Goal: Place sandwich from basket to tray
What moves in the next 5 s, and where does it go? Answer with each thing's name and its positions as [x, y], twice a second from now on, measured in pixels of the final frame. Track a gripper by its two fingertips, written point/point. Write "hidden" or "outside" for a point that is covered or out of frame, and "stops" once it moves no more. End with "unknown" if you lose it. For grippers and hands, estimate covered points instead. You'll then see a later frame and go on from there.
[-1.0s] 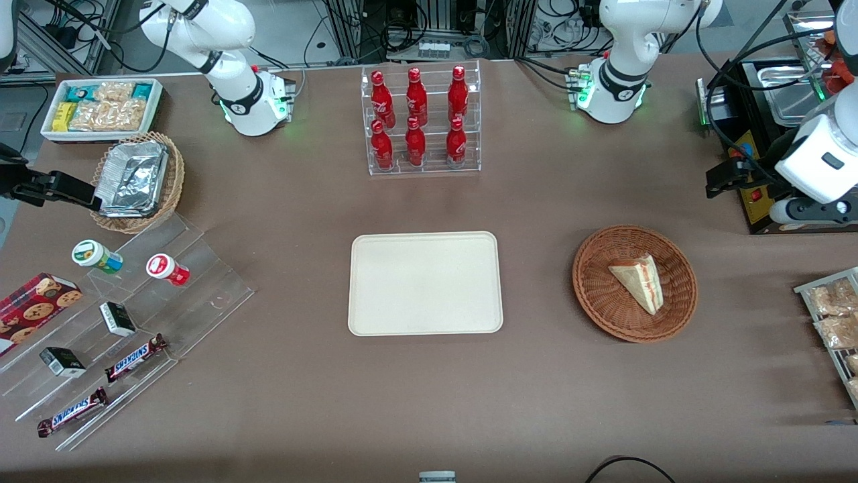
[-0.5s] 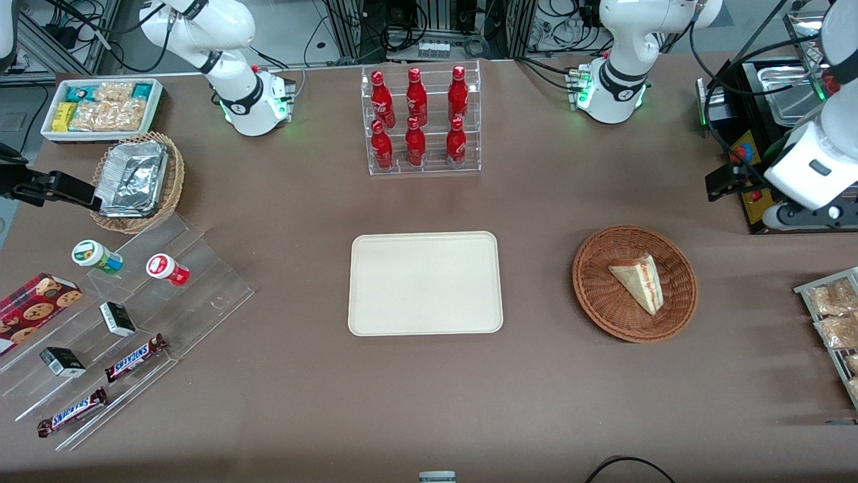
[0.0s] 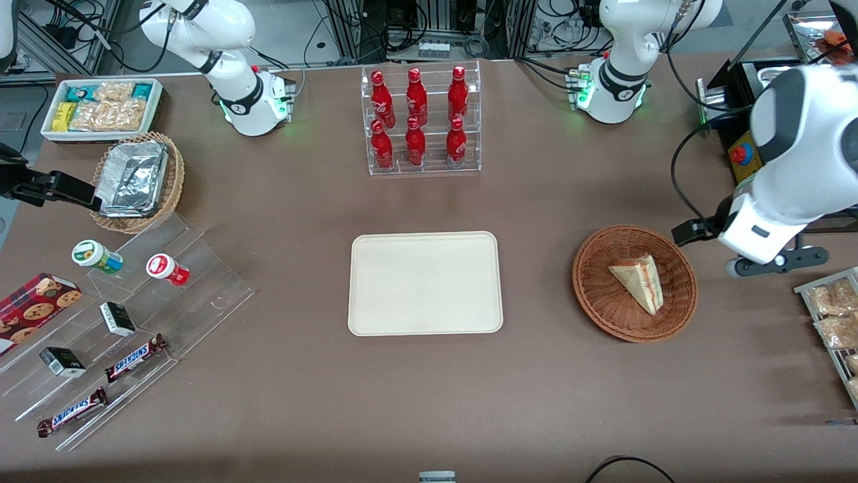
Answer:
triangular sandwich: [639, 282] [639, 282] [639, 282] [639, 282] [639, 282] [632, 280] [584, 265] [489, 266] [430, 269] [419, 270] [417, 270]
gripper: [681, 242]/[728, 233] [652, 266]/[686, 249] [640, 273]/[668, 253] [631, 278]/[657, 258] [632, 279]/[647, 265] [629, 273]/[635, 268] [579, 250]/[588, 246] [474, 244]/[483, 242] [422, 255]/[430, 254] [414, 257]/[424, 257] [406, 256]/[441, 252]

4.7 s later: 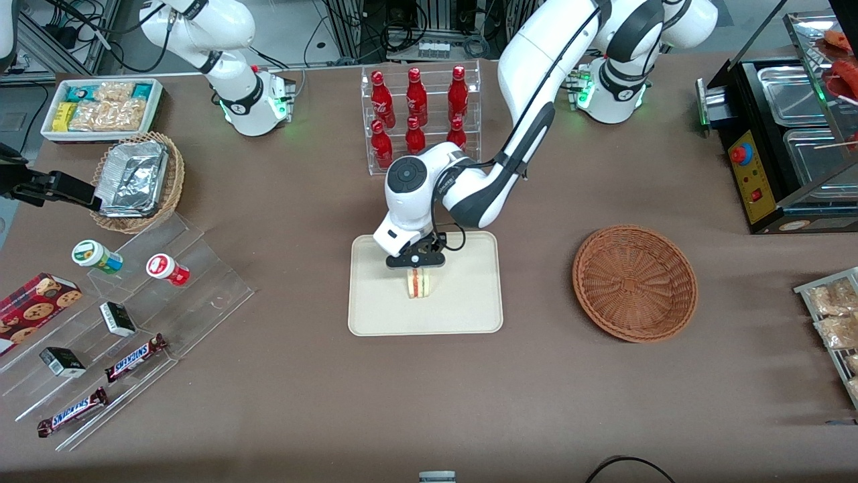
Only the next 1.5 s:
gripper: [409, 258]/[427, 257] [425, 250]/[466, 242] [515, 224]/[562, 211] [638, 201]/[692, 197]

